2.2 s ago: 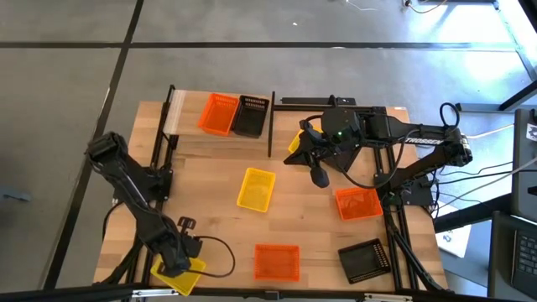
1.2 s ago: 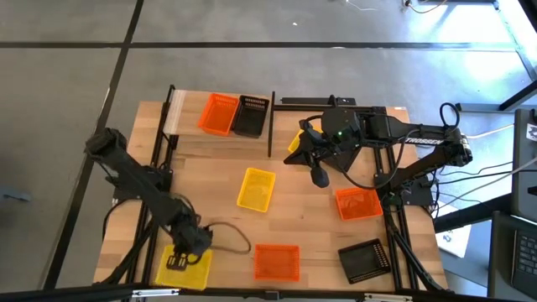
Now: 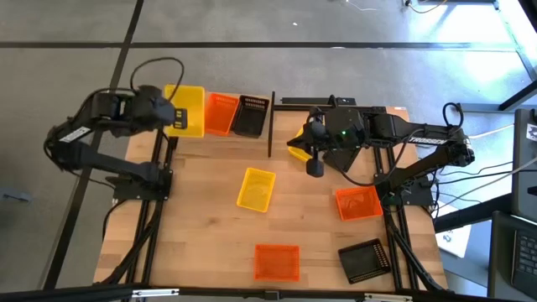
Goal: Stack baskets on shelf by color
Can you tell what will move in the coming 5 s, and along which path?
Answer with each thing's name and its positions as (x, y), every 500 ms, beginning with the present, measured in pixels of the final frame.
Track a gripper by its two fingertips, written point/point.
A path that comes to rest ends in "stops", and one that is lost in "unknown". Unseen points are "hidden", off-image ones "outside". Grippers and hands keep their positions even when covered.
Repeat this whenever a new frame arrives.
robot's left gripper: (173, 111)/(173, 111) (166, 101)/(166, 101) (174, 103)/(174, 103) (179, 103)/(179, 104) (176, 100)/(179, 102) (177, 95)/(180, 96) (200, 116)/(202, 118) (213, 131)/(215, 134) (219, 141)/(220, 145) stops
robot's right gripper: (288, 144)/(288, 144) (291, 133)/(291, 133) (291, 133)/(291, 133) (291, 133)/(291, 133) (291, 133)/(291, 133) (309, 134)/(309, 134) (334, 156)/(334, 156) (336, 163)/(339, 159) (331, 168)/(334, 164) (330, 163)/(334, 159) (332, 169)/(335, 165)

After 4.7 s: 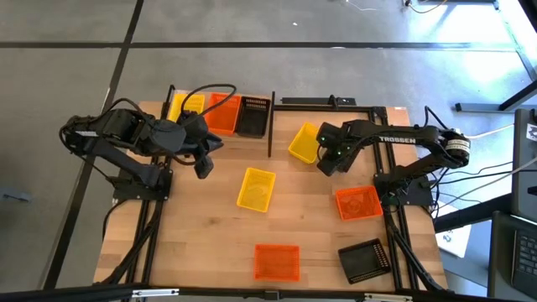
black plastic basket: (342, 153) (342, 153) (340, 138) (330, 123) (291, 108) (263, 102) (256, 107) (255, 114) (254, 118) stops
robot's left gripper: (222, 141)/(224, 144) (222, 141)/(224, 144) (222, 141)/(224, 144) (222, 141)/(223, 144) (222, 141)/(223, 144) (222, 140)/(223, 144) (222, 140)/(223, 144) (222, 140)/(223, 144) (218, 142)/(219, 145) (216, 149)/(217, 153) (216, 158)/(217, 162)
robot's right gripper: (330, 164)/(333, 160) (331, 168)/(334, 165) (336, 162)/(336, 162) (321, 137)/(321, 137) (282, 118)/(282, 118) (258, 120)/(258, 120) (252, 127)/(252, 127) (252, 134)/(253, 130) (257, 127)/(258, 122) (297, 162)/(295, 157) (328, 205)/(327, 200)

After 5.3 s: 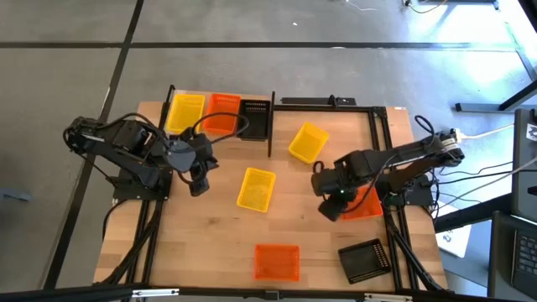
orange plastic basket: (358, 203) (358, 203) (361, 202) (357, 186) (349, 160) (334, 139) (306, 125) (283, 115) (282, 119) (280, 123) (279, 126)
robot's left gripper: (218, 162)/(219, 166) (222, 162)/(223, 166) (222, 162)/(223, 165) (222, 162)/(223, 165) (222, 162)/(223, 165) (224, 157)/(224, 160) (224, 153)/(225, 157) (237, 139)/(237, 143) (255, 138)/(254, 141) (263, 134)/(262, 137) (259, 129)/(258, 133)
robot's right gripper: (338, 207)/(340, 204) (337, 208)/(341, 206) (335, 208)/(338, 207) (339, 205)/(340, 205) (343, 186)/(343, 186) (316, 154)/(316, 154) (294, 136)/(294, 136) (291, 139)/(291, 139) (291, 145)/(291, 145) stops

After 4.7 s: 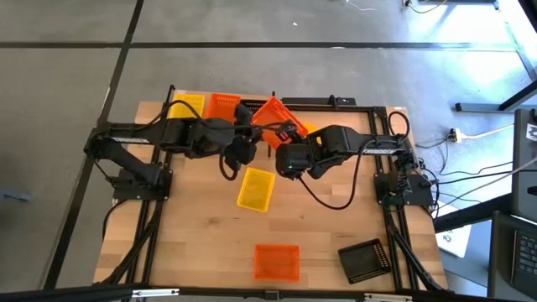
orange plastic basket: (279, 125) (279, 127) (279, 128) (279, 128) (270, 126) (258, 122) (225, 98) (222, 102) (222, 105) (222, 108) (222, 111)
robot's left gripper: (263, 131)/(262, 135) (259, 128)/(258, 131) (262, 133)/(261, 135) (260, 136)/(260, 136) (252, 139)/(252, 139) (246, 138)/(246, 138) (231, 117)/(231, 117) (228, 113)/(228, 113) (232, 118)/(232, 118) (231, 119)/(234, 120) (231, 120)/(235, 122)
robot's right gripper: (292, 146)/(292, 146) (292, 147)/(292, 147) (293, 147)/(293, 147) (292, 147)/(291, 146) (288, 151)/(285, 147) (288, 147)/(285, 143) (297, 136)/(296, 130) stops

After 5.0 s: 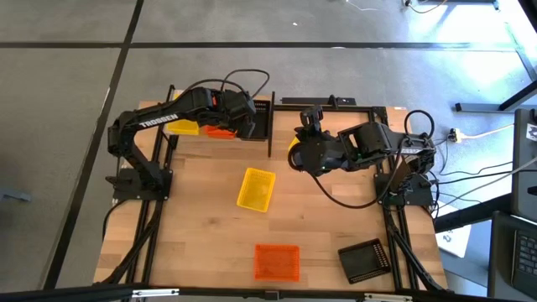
robot's left gripper: (231, 120)/(235, 122) (233, 119)/(233, 119) (228, 119)/(228, 119) (227, 118)/(228, 118) (228, 121)/(231, 122) (232, 122)/(235, 124) (237, 174)/(237, 178) (238, 191)/(236, 195) (246, 207)/(245, 210) stops
robot's right gripper: (297, 134)/(296, 129) (297, 134)/(296, 129) (297, 134)/(296, 129) (297, 134)/(296, 129) (297, 134)/(296, 129) (312, 142)/(311, 135) (315, 166)/(314, 161) (319, 172)/(317, 167) (338, 164)/(337, 158) (345, 159)/(344, 153) (345, 159)/(344, 153)

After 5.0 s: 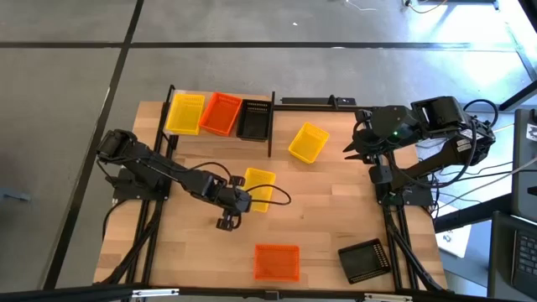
yellow plastic basket: (256, 190) (259, 189) (261, 189) (263, 188) (263, 188) (264, 187) (264, 187) (270, 182) (276, 175) (256, 143) (221, 107)
robot's left gripper: (244, 206)/(244, 209) (244, 204)/(243, 207) (249, 202)/(248, 205) (250, 200)/(249, 203) (249, 200)/(248, 203) (249, 199)/(248, 202) (249, 199)/(248, 202) (249, 202)/(249, 203) (261, 203)/(261, 203) (249, 161)/(249, 161) (218, 129)/(218, 129)

